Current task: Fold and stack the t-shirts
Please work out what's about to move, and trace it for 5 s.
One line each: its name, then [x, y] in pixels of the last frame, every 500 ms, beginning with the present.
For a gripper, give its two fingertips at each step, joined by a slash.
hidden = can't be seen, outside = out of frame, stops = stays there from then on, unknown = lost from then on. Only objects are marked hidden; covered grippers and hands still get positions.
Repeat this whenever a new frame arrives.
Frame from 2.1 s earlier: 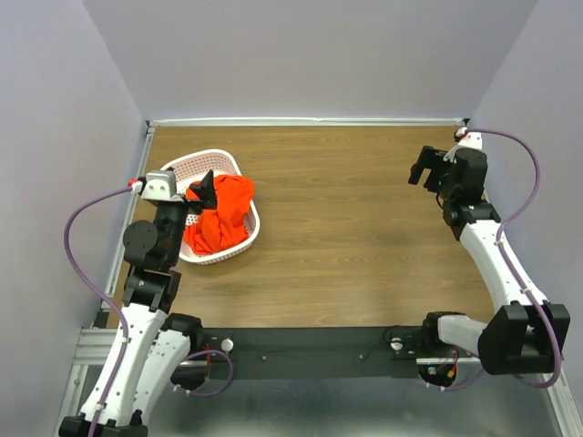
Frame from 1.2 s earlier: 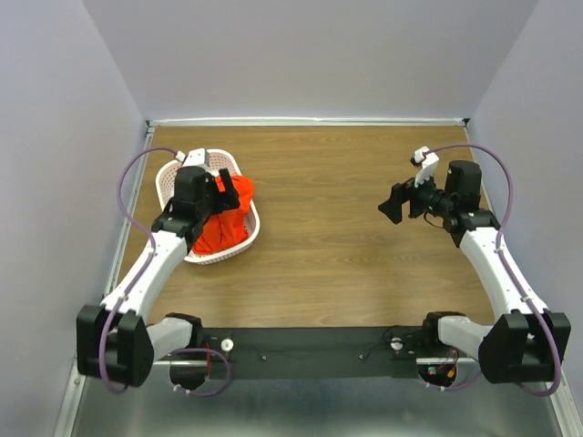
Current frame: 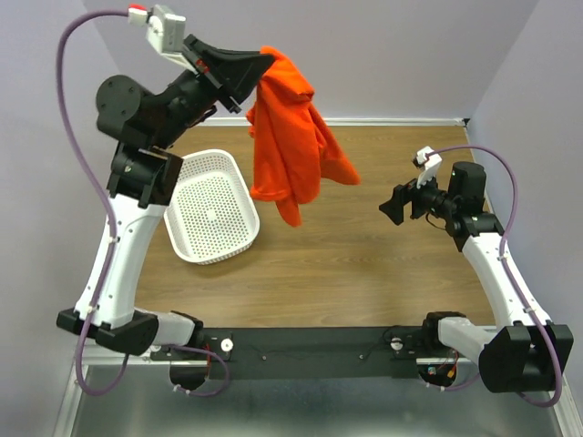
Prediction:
orange t-shirt: [293, 141] [321, 200] [321, 229] [321, 229] [320, 228] [321, 218] [347, 205] [349, 204] [349, 204] [344, 181] [375, 172]
robot's left gripper: [270, 52]/[270, 52] [298, 141]/[315, 146] [228, 151]/[260, 162] [208, 168]/[240, 176] [207, 168]/[240, 176] [239, 174]/[266, 189] [290, 202]/[311, 218] [309, 226]/[331, 236] [317, 237]/[317, 237] [249, 135]/[249, 135] [222, 124]/[222, 124]
robot's right gripper: [381, 206]/[403, 191] [384, 204]/[407, 191] [353, 252]/[358, 226] [336, 296]/[335, 282] [343, 286]/[344, 277] [355, 216]/[355, 216] [403, 161]/[403, 161] [400, 169]/[400, 169] [402, 167]/[402, 167] [441, 115]/[441, 115] [490, 81]/[490, 81]

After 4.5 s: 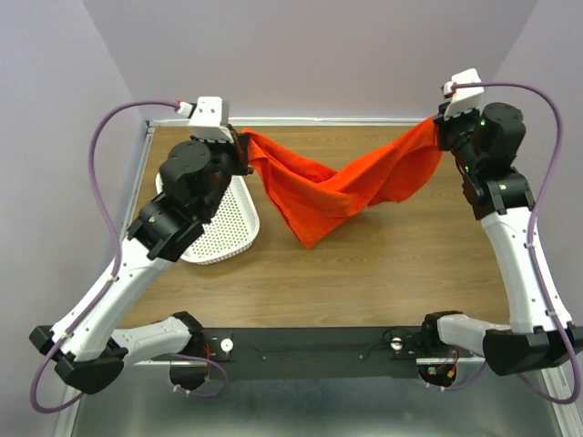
orange t-shirt: [344, 181] [375, 172] [396, 175] [382, 199] [361, 213] [361, 213] [361, 213] [360, 213] [355, 210] [340, 200] [340, 200]
robot's left gripper: [249, 135]/[249, 135] [222, 124]/[222, 124] [255, 148]/[255, 148] [268, 190]/[268, 190] [250, 154]/[269, 151] [347, 232]/[359, 240] [377, 241]/[389, 250] [370, 254]/[377, 259] [350, 221]/[350, 221] [229, 120]/[251, 118] [208, 152]/[235, 156]
robot's right gripper: [441, 115]/[441, 115] [490, 81]/[490, 81] [540, 44]/[540, 44] [417, 79]/[417, 79] [349, 138]/[369, 130] [409, 189]/[430, 185] [411, 211]/[428, 211] [411, 213]/[427, 213] [410, 215]/[426, 214] [407, 218]/[423, 215] [354, 295]/[349, 273]

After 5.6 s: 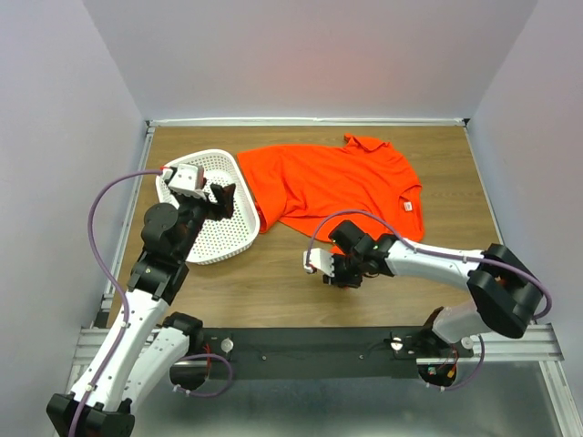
orange t-shirt: [340, 200] [342, 199] [349, 202] [353, 205] [353, 205] [350, 207] [348, 212] [350, 215] [350, 215] [353, 228] [358, 252]
robot's left gripper: [207, 178]/[234, 183] [233, 183]/[255, 192] [297, 242]/[313, 249] [312, 277]/[330, 283] [323, 266]/[323, 266] [275, 235]/[275, 235] [254, 229]/[272, 230] [277, 236]/[295, 241] [320, 258]/[337, 265] [335, 280]/[350, 288] [336, 316]/[358, 327]
robot's right gripper: [339, 284]/[339, 279] [386, 252]/[386, 252] [433, 261]/[433, 261] [420, 272]/[420, 272] [418, 273]/[418, 273] [429, 259]/[429, 259] [436, 251]/[437, 247] [393, 229]/[408, 213] [421, 193]/[438, 194] [414, 192]/[430, 192] [413, 187]/[429, 186]

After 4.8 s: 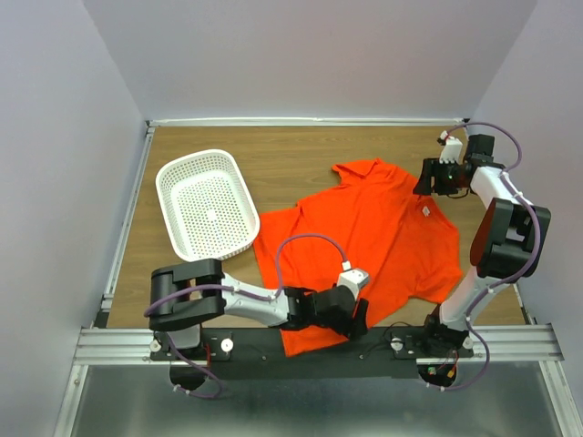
orange t-shirt: [358, 251] [358, 253] [358, 253] [357, 247] [355, 229] [360, 225] stops
white perforated basket: [208, 207] [208, 207] [208, 207] [200, 201] [197, 201] [197, 201] [193, 202] stops
robot's left gripper: [349, 319]/[365, 330] [310, 260]/[335, 264] [274, 233]/[297, 233] [271, 224]/[292, 222] [257, 196]/[278, 192] [256, 173]/[278, 171] [244, 175]/[259, 174] [240, 184]/[253, 183] [244, 187]/[255, 186] [249, 186]/[255, 186] [257, 186]/[257, 186]
robot's right gripper: [414, 191]/[430, 191] [402, 175]/[415, 172] [369, 179]/[377, 176] [375, 174]/[383, 173] [382, 161]/[392, 161] [389, 159]/[400, 158] [380, 155]/[389, 154] [378, 158]/[387, 158] stops

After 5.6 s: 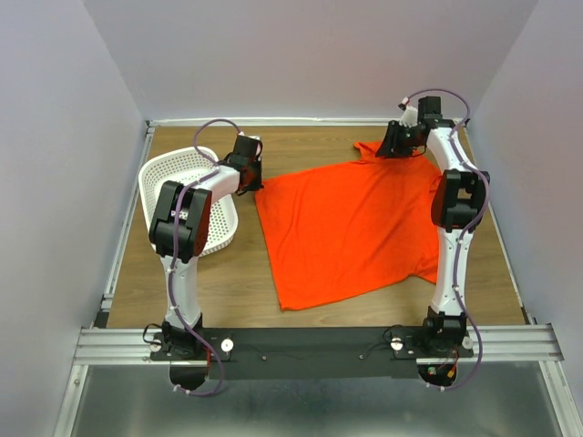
orange t-shirt: [360, 225] [360, 225] [360, 225] [360, 225] [360, 225] [360, 225] [360, 225] [358, 221] [348, 189] [339, 109] [372, 199]
robot's left gripper: [256, 187]/[256, 187] [256, 187]/[256, 187] [256, 187]/[256, 187] [256, 187]/[256, 187] [256, 187]/[256, 187] [256, 187]/[256, 187] [256, 187]/[256, 187] [255, 182]/[255, 182] [245, 135]/[245, 135] [118, 94]/[118, 94] [179, 110]/[179, 110]
robot's right gripper: [375, 155]/[383, 157] [378, 154]/[386, 157] [382, 161]/[390, 159] [377, 157]/[383, 152] [379, 157]/[386, 151] [379, 159]/[385, 153] [382, 156]/[382, 156] [381, 148]/[381, 148] [405, 94]/[405, 94] outside [575, 13]/[575, 13]

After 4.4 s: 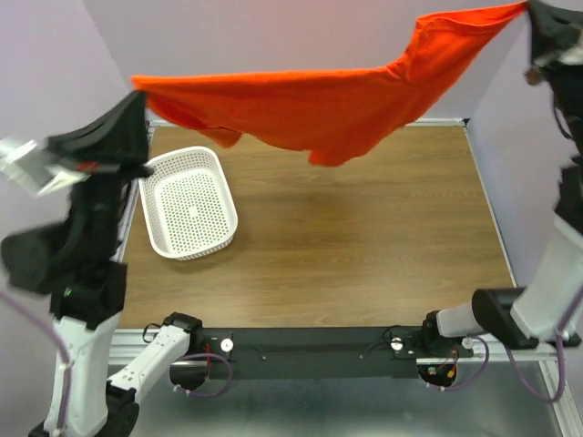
orange t-shirt: [335, 97] [367, 187] [363, 220] [343, 218] [342, 172] [360, 147] [368, 188] [356, 209] [344, 231] [343, 220] [342, 209]
robot's left gripper: [141, 86]/[141, 86] [160, 110]/[160, 110] [257, 127]/[257, 127] [268, 130]/[268, 130] [260, 131]/[260, 131] [178, 104]/[178, 104] [223, 97]/[223, 97] [269, 124]/[269, 124] [273, 133]/[273, 133] [262, 126]/[262, 126] [254, 133]/[254, 133]
robot's right gripper: outside outside [426, 123]/[426, 123] [393, 131]/[393, 131] [403, 104]/[403, 104] outside [570, 1]/[570, 1] [410, 123]/[410, 123] [397, 136]/[397, 136] [408, 107]/[408, 107] [415, 101]/[415, 101]

